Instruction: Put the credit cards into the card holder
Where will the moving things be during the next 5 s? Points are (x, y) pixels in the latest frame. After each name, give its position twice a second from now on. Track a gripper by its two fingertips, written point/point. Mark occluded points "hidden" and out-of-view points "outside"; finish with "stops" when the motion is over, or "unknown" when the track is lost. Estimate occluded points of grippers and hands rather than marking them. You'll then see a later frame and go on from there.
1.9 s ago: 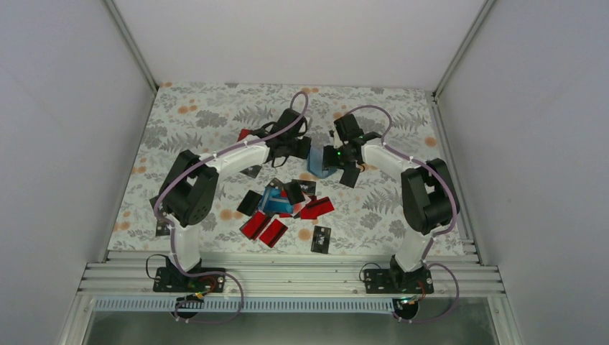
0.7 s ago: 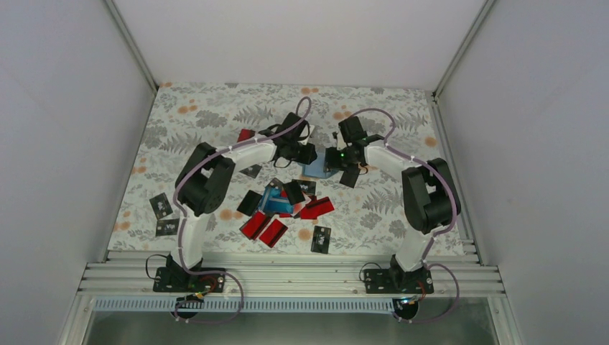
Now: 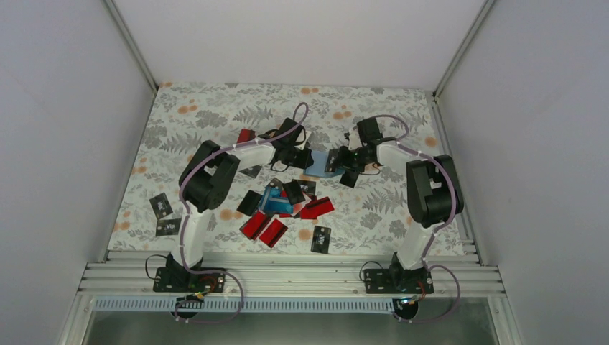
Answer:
black credit card with gold print: (332, 161) (332, 164) (329, 167) (328, 168) (329, 166) (330, 163) (330, 166) (327, 165) (321, 163) stops
robot's right gripper: (334, 165)/(335, 165) (333, 169)/(334, 169) (330, 171)/(331, 172) (330, 172)/(331, 173) (331, 169)/(332, 170) (331, 166)/(332, 167) (328, 170)/(329, 171) (326, 170)/(327, 171) (321, 167)/(321, 168) (319, 167)/(319, 168) (315, 164)/(322, 169)

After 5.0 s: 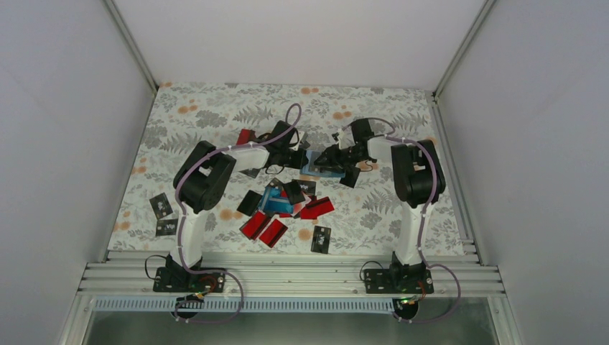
blue card holder: (323, 164) (324, 164) (324, 164) (324, 163) (322, 162) (318, 162) (314, 163) stops
black credit card with gold print: (319, 163) (319, 164) (319, 163) (318, 162) (316, 161) (312, 162) (308, 163) (306, 162) stops
robot's left gripper: (306, 163)/(307, 163) (307, 163)/(308, 163) (307, 163)/(308, 163) (307, 164)/(307, 164) (305, 163)/(309, 163) (302, 162)/(307, 163) (296, 164)/(302, 165) stops
robot's right gripper: (315, 164)/(322, 169) (313, 161)/(326, 167) (318, 161)/(330, 164) (316, 160)/(325, 162) (313, 159)/(321, 160) stops

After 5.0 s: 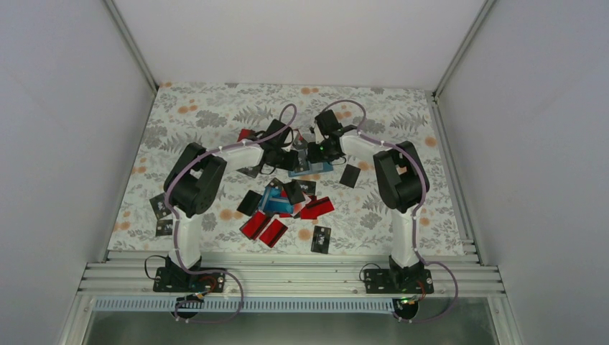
robot's left gripper: (292, 163)/(298, 164) (289, 157)/(300, 159) (293, 160)/(303, 161) (292, 163)/(302, 164) (293, 162)/(305, 162) (295, 161)/(309, 159) (297, 159)/(311, 158) (298, 159)/(309, 158) (304, 154)/(315, 153) (309, 154)/(320, 154) (305, 157)/(320, 158)
robot's right gripper: (308, 158)/(317, 158) (312, 159)/(314, 159) (312, 160)/(314, 160) (312, 160)/(314, 160) (312, 160)/(313, 160) (312, 160)/(313, 160) (312, 160)/(313, 160) (312, 160)/(313, 160) (317, 163)/(319, 163) (323, 160)/(328, 160) (323, 162)/(325, 162)

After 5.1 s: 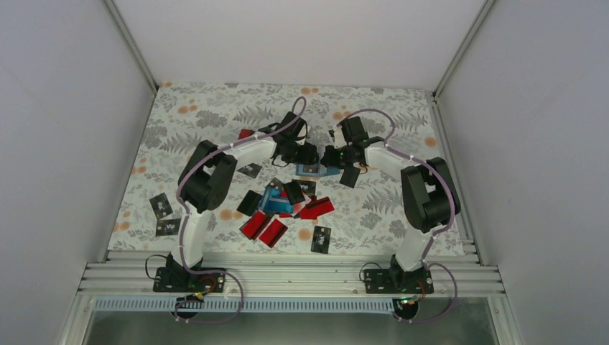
blue card holder: (318, 165) (319, 165) (320, 165) (321, 164) (318, 160) (315, 154) (318, 155) stops
black credit card with gold print: (310, 164) (311, 164) hidden hidden hidden hidden hidden hidden hidden (315, 152) (315, 153)
robot's left gripper: (303, 159)/(318, 160) (304, 161)/(319, 162) (308, 158)/(322, 158) (313, 162)/(324, 161) (315, 161)/(316, 160) (311, 152)/(311, 152) (321, 151)/(324, 152) (336, 160)/(352, 166) (329, 138)/(346, 144) (289, 154)/(303, 156) (291, 151)/(303, 152)
robot's right gripper: (322, 162)/(323, 162) (321, 168)/(322, 169) (321, 168)/(322, 168) (322, 167)/(323, 167) (322, 166)/(324, 167) (335, 158)/(337, 159) (350, 165)/(353, 166) (359, 156)/(363, 158) (356, 141)/(360, 142) (337, 153)/(339, 154) (315, 148)/(318, 148)

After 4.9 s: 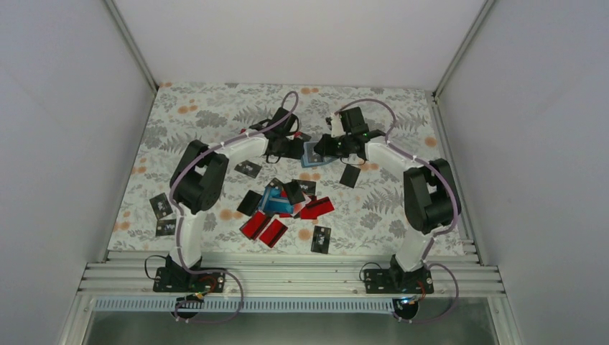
robot's right gripper: (315, 149)/(318, 149) (313, 151)/(318, 151) (307, 154)/(315, 154) (312, 155)/(318, 155) (320, 151)/(329, 150) (311, 153)/(324, 152) (311, 155)/(325, 153) (327, 144)/(339, 143) (318, 145)/(327, 145) (316, 157)/(320, 157) (327, 159)/(330, 160)

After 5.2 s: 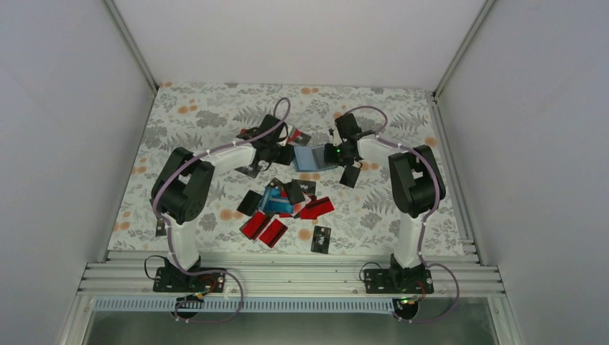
plain black credit card: (294, 193) (294, 193) (294, 193) (294, 193) (294, 193) (295, 193) (295, 193) (296, 193) (305, 190) (314, 187) (320, 185)
robot's left gripper: (288, 155)/(294, 156) (278, 150)/(292, 153) (264, 158)/(281, 161) (262, 174)/(279, 178) (271, 180)/(287, 184) (280, 191)/(293, 194) (284, 192)/(297, 194) (289, 192)/(299, 192) (288, 193)/(298, 193) (281, 164)/(295, 164) (282, 163)/(294, 162)
robot's right gripper: (325, 160)/(329, 160) (319, 150)/(324, 150) (317, 149)/(322, 149) (313, 151)/(319, 152) (301, 173)/(308, 173) (301, 195)/(309, 195) (297, 192)/(304, 192) (296, 194)/(301, 196) (298, 196)/(299, 196) (310, 191)/(311, 191) (322, 187)/(323, 187)

